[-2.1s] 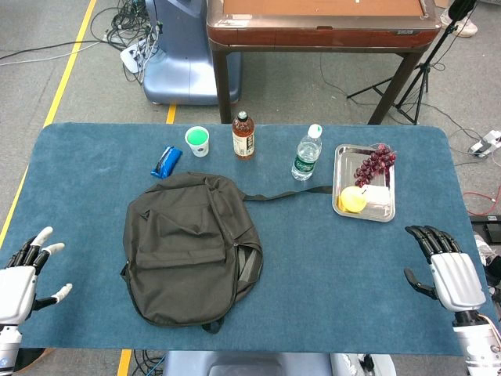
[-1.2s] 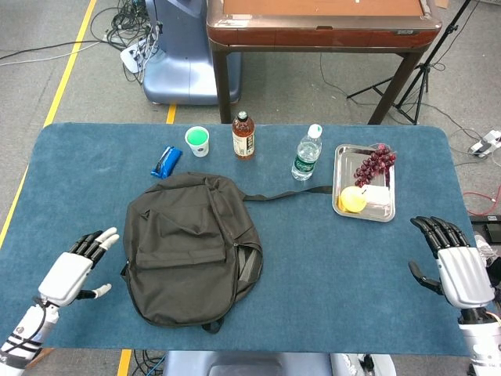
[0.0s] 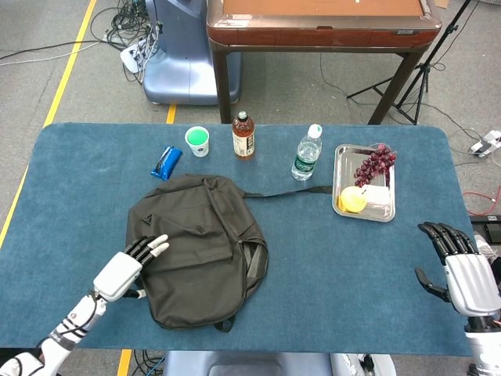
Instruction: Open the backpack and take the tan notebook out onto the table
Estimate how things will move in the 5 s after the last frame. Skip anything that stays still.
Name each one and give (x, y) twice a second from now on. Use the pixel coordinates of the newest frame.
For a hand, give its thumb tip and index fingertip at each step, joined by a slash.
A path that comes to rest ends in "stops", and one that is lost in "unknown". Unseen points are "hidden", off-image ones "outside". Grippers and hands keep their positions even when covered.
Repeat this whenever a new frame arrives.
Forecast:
left robot hand: (147, 292)/(168, 244) (159, 284)/(179, 252) (153, 258)/(167, 238) (146, 243)/(148, 224) (143, 242)/(142, 219) (144, 243)/(141, 220) (151, 244)/(148, 221) (158, 243)/(155, 219) (153, 240)/(150, 216) (150, 240)/(147, 216) (150, 241)/(146, 216)
right robot hand: (416, 269)/(418, 226) (420, 267)/(423, 224) (413, 266)/(413, 223) (365, 280)/(352, 242) (310, 302)/(284, 268) (272, 309)/(242, 283) (257, 298)/(226, 278) (251, 291)/(222, 273) (239, 288)/(211, 270) (228, 284)/(201, 266) (222, 280)/(197, 263)

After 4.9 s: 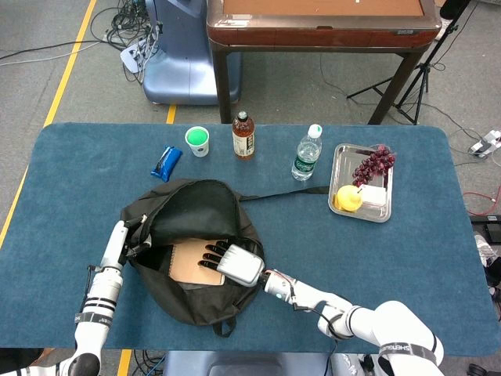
tan spiral notebook: (199, 262) (198, 262) (196, 261) (199, 259) (201, 263) (201, 272) (219, 273) (267, 261) (281, 247) (283, 244) (275, 242)
left robot hand: (149, 240)/(146, 216) (150, 241)/(146, 217) (149, 240)/(144, 216) (148, 238)/(143, 215) (147, 238)/(142, 214) (149, 240)/(145, 215) (152, 243)/(158, 212) (156, 247)/(160, 212) (160, 253)/(147, 204) (157, 256)/(140, 202) (153, 256)/(136, 201)
right robot hand: (223, 280)/(198, 263) (219, 279)/(195, 262) (216, 275)/(197, 262) (213, 268)/(202, 258) (214, 257)/(206, 245) (221, 246)/(215, 231) (254, 246)/(245, 233) (306, 235)/(298, 222) (318, 222)/(311, 209) (307, 219)/(298, 206) (284, 232)/(263, 212)

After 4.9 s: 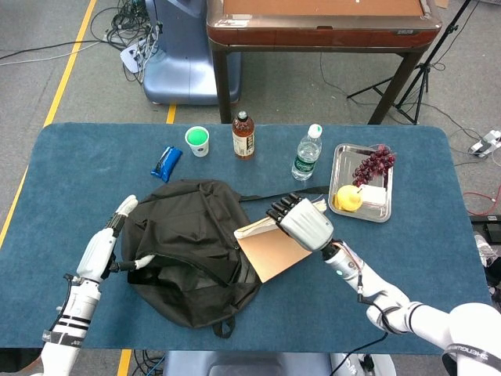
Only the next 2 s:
tan spiral notebook: (278, 240) (264, 248) (268, 250) stops
left robot hand: (153, 256)/(137, 201) (149, 256)/(134, 201) (135, 273)/(130, 215) (112, 263)/(100, 208) (88, 253)/(69, 201)
right robot hand: (285, 230)/(267, 212) (278, 244)/(250, 212) (310, 242)/(284, 202) (344, 251)/(327, 212) (378, 259)/(370, 221)

